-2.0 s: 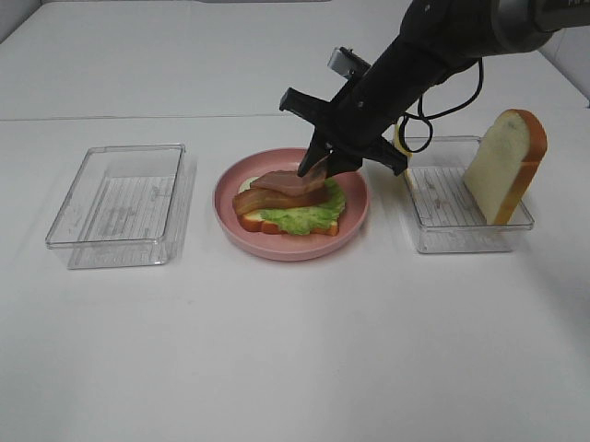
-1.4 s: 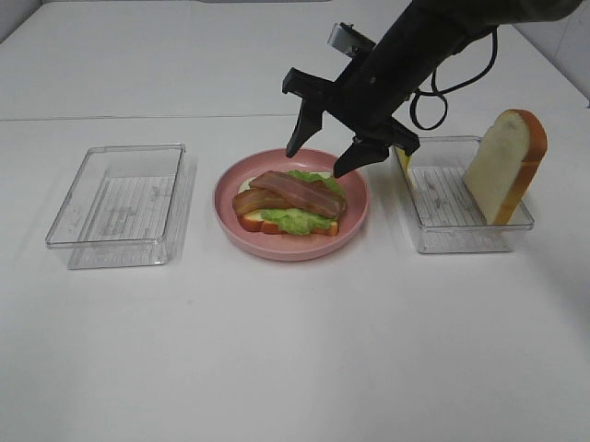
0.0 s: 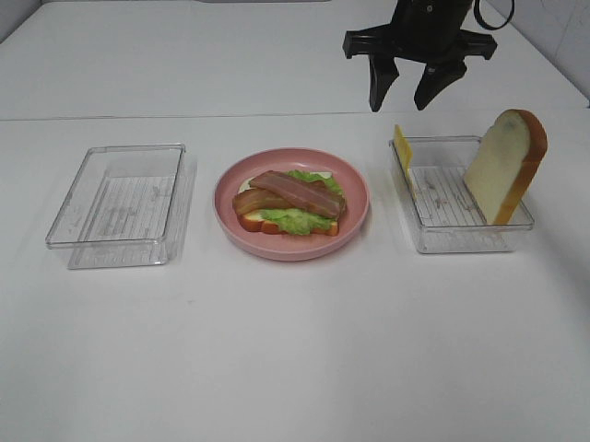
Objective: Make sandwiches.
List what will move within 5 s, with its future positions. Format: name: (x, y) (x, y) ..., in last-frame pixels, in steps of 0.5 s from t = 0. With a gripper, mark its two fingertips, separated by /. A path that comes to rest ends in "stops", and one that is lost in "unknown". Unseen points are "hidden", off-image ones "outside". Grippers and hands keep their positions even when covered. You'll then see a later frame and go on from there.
yellow cheese slice: (404, 159) (404, 159) (404, 159) (405, 159) (400, 135) (364, 85) (277, 111) (248, 166) (267, 183) (287, 189) (290, 192)
black gripper: (374, 110)/(419, 109) (388, 137)/(427, 139) (386, 150)/(419, 152) (395, 153)/(404, 153) (393, 126)/(398, 127) (361, 74)/(366, 75) (277, 97)/(282, 98) (248, 151)/(253, 154) (278, 170)/(283, 171) (297, 177)/(318, 177) (310, 145)/(368, 148)

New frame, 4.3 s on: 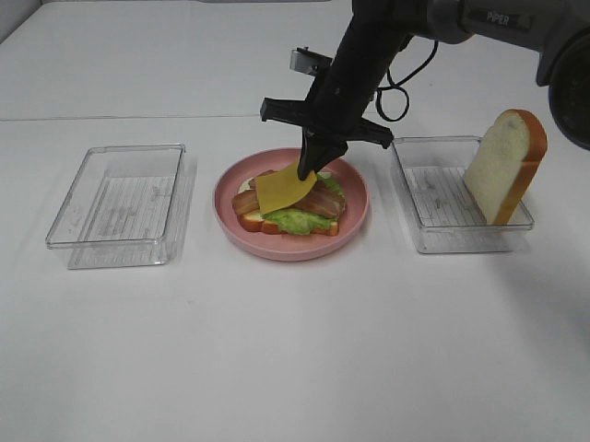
white bread slice: (505, 167) (505, 167) (505, 167) (505, 167) (505, 167) (505, 167) (505, 166) (477, 147) (393, 92) (301, 93) (265, 148)
black gripper: (301, 178)/(306, 177) (289, 174)/(342, 179) (365, 72)/(427, 70) (475, 41)/(542, 47) (503, 90)/(568, 101) (496, 132)/(553, 140) (501, 150)/(539, 153) (483, 131)/(505, 130) (403, 72)/(427, 77) (312, 77)/(335, 86) (280, 134)/(304, 147)

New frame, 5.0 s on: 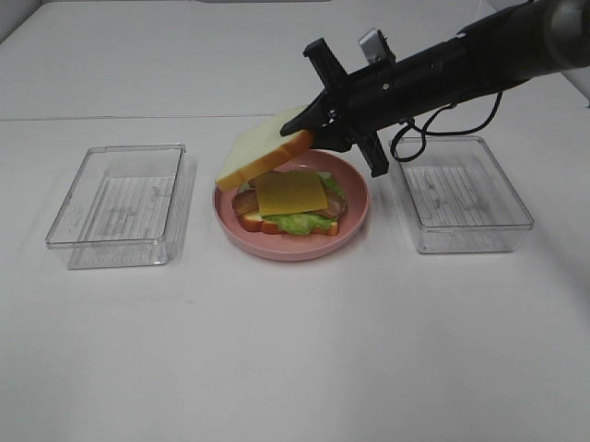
white bread slice: (265, 148) (270, 171) (280, 183) stops
black gripper: (280, 134)/(304, 147) (283, 155)/(307, 171) (281, 159)/(324, 192) (324, 165)/(380, 188) (399, 133)/(467, 137) outside outside outside outside outside outside

